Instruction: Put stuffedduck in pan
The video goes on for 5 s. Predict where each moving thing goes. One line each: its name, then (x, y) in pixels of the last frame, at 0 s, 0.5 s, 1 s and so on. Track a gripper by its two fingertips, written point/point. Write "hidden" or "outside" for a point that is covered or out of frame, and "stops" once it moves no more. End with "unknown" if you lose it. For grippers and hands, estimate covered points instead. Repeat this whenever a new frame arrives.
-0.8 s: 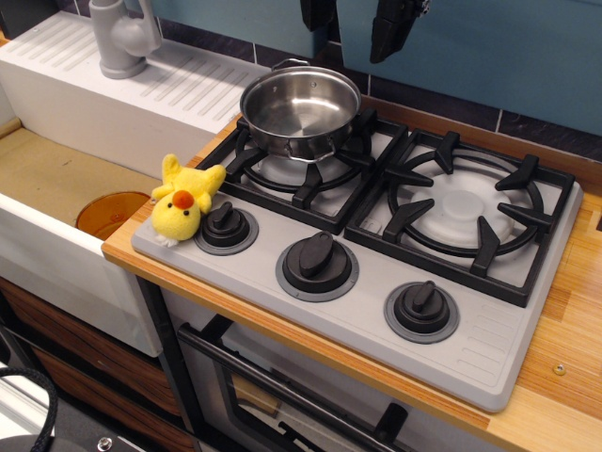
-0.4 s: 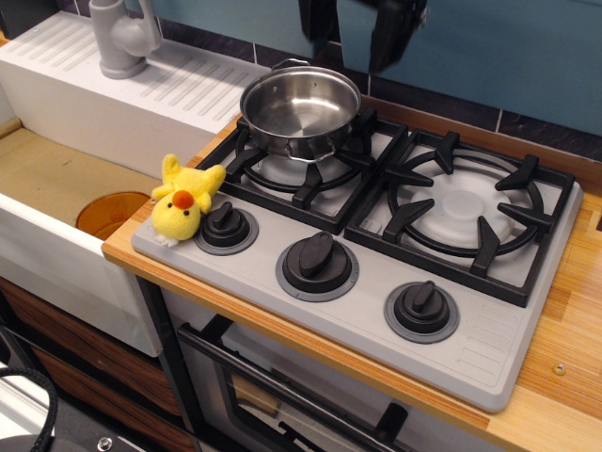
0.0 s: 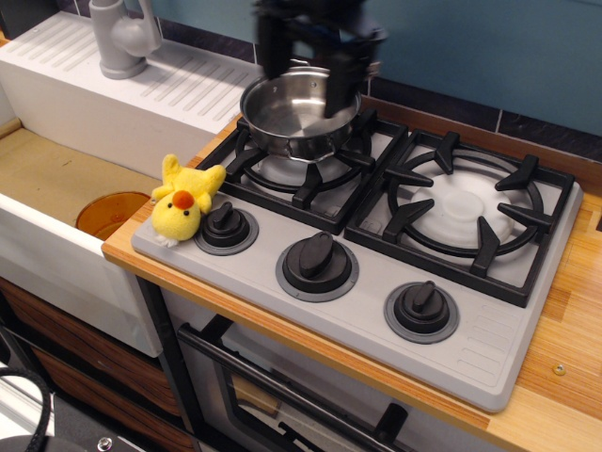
yellow stuffed duck: (184, 199) (184, 199) (184, 199) (173, 199) (162, 196) (168, 149) (174, 102) (214, 63) (277, 29) (301, 57) (300, 98)
black robot gripper: (272, 76)/(331, 116) (181, 101)/(239, 144) (156, 143)/(209, 184) (146, 175)/(195, 214) (141, 198)/(184, 231) (150, 149)/(190, 184) (158, 100)/(195, 137) (201, 65)/(234, 100) (266, 40)/(296, 69) (286, 30)/(327, 63) (280, 30)/(333, 69)

